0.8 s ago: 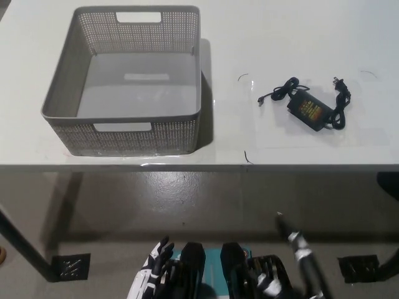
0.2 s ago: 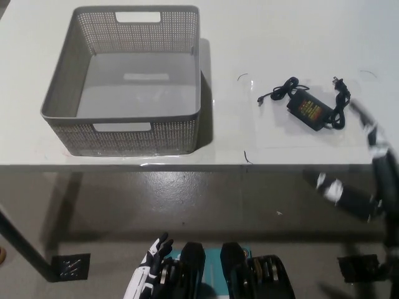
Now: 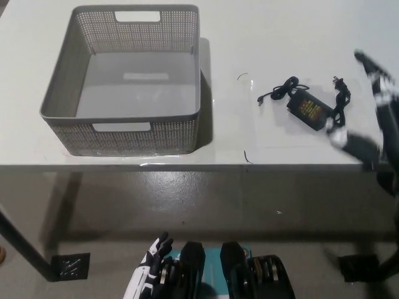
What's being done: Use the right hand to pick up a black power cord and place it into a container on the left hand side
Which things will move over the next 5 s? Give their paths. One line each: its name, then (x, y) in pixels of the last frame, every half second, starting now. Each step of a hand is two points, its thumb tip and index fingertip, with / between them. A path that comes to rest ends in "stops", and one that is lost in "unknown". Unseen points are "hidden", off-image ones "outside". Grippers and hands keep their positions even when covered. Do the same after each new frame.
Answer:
black power adapter with cord: (309, 105) (309, 105) (309, 105) (309, 105) (309, 105) (308, 103) (305, 101) (316, 90) (322, 77) (313, 15) hidden
left robot hand: (168, 260)/(166, 232) (167, 263)/(165, 238) (166, 264)/(165, 239) (168, 259)/(166, 234) (171, 256)/(167, 232) (171, 256)/(167, 232) (173, 247)/(169, 222) (174, 240)/(170, 215) (175, 230)/(171, 205) stops
right robot hand: (325, 120)/(356, 53) (315, 76)/(341, 22) (310, 70)/(333, 24) (311, 91)/(326, 53) (311, 116)/(320, 84) (300, 122)/(314, 92) (294, 119)/(310, 90) (310, 104)/(319, 73) (313, 87)/(322, 56) (311, 17)/(320, 11) outside

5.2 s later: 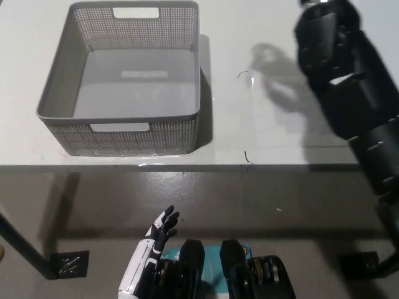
black power adapter with cord: hidden hidden (137, 9) (145, 57) (137, 67) (130, 101) (129, 108) stops
left robot hand: (176, 230)/(173, 206) (178, 234)/(175, 209) (182, 235)/(180, 210) (181, 237)/(186, 207) (183, 239)/(189, 206) (184, 240)/(190, 208) (187, 241)/(192, 210) (187, 243)/(192, 212) (181, 240)/(186, 210) (175, 229)/(178, 204) (174, 229)/(174, 204)
right robot hand: outside outside (126, 17)/(136, 0) (141, 69)/(139, 23) (134, 75)/(133, 24) (136, 84)/(146, 26) (140, 45)/(179, 5) (184, 37)/(226, 0) (271, 129)/(308, 74) (256, 248)/(276, 198) (253, 268)/(267, 225)

